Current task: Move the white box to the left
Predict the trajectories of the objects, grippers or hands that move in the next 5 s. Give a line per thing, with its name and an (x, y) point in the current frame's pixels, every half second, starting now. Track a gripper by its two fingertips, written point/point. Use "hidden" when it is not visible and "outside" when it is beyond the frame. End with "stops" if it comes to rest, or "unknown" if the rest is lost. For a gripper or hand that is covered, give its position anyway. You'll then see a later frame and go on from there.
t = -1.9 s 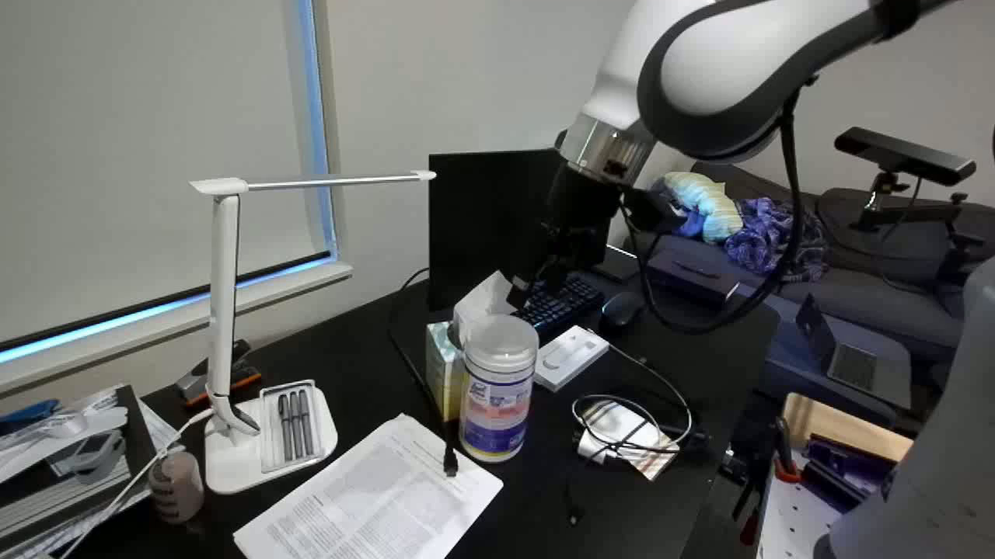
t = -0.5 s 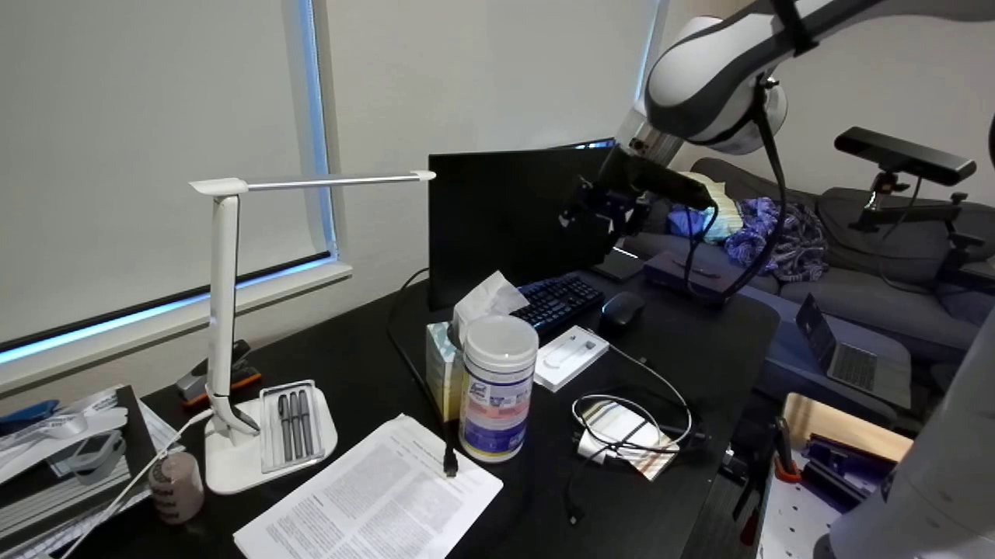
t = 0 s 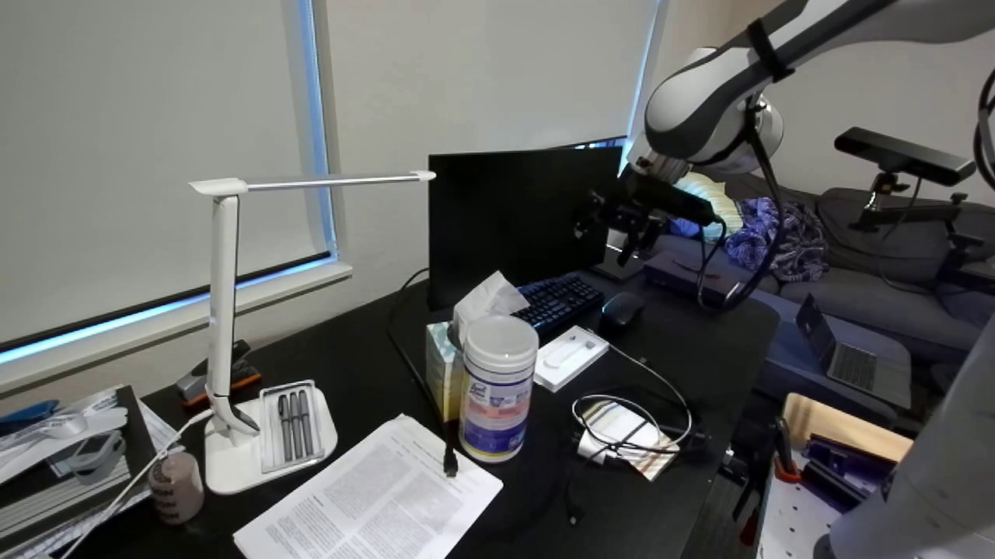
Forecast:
robot gripper: (577, 234)/(620, 262) (571, 252)/(617, 280) (559, 277)/(603, 309) (549, 300)/(591, 336) (548, 311)/(590, 346) (550, 321)/(589, 354) (551, 334)/(588, 362) (553, 345)/(590, 368) (556, 356)/(590, 372) (566, 357)/(588, 368) (580, 356)/(591, 359)

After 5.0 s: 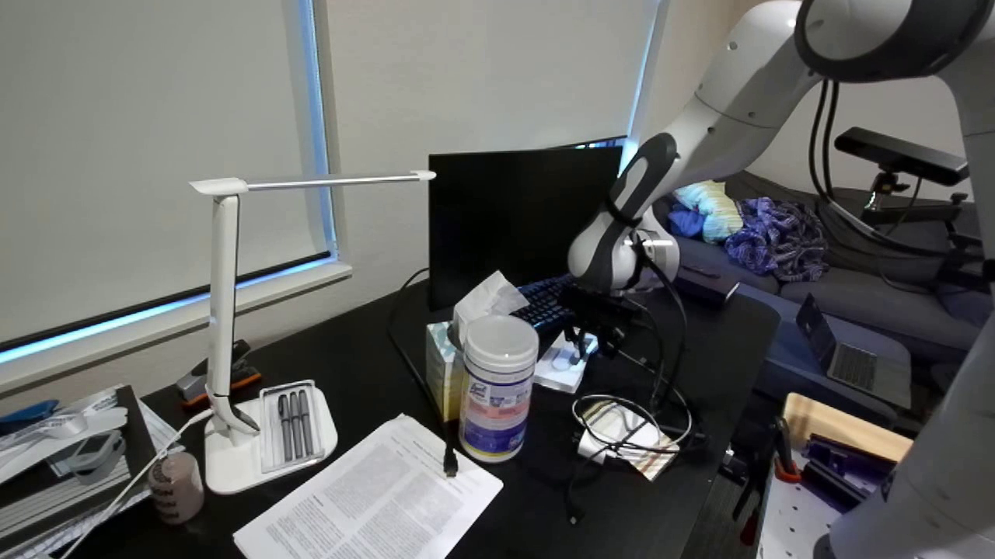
white flat box: (566, 359) (603, 362) (641, 393) (643, 393) (629, 402) (610, 413) (598, 414) (596, 402) (599, 412) (601, 466) (563, 507)
robot gripper: (580, 356)/(591, 359) (610, 349)/(623, 352) (637, 371)/(656, 370) (639, 371)/(657, 368) (619, 380)/(636, 375) (594, 391)/(610, 384) (578, 393)/(594, 385) (577, 380)/(593, 375) (580, 390)/(595, 385) (582, 447)/(595, 441) (546, 497)/(560, 488)

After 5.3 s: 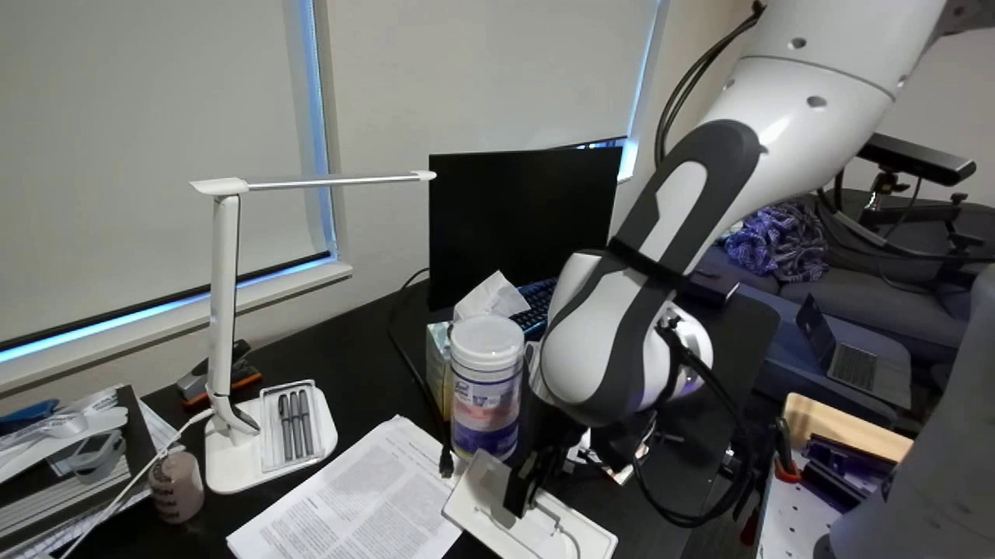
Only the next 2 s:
white flat box: (529, 519) (495, 535) stops
robot gripper: (513, 512)/(527, 502) (485, 545)/(502, 530) (494, 532)/(529, 506) (514, 508)/(567, 469) (530, 426)/(583, 393)

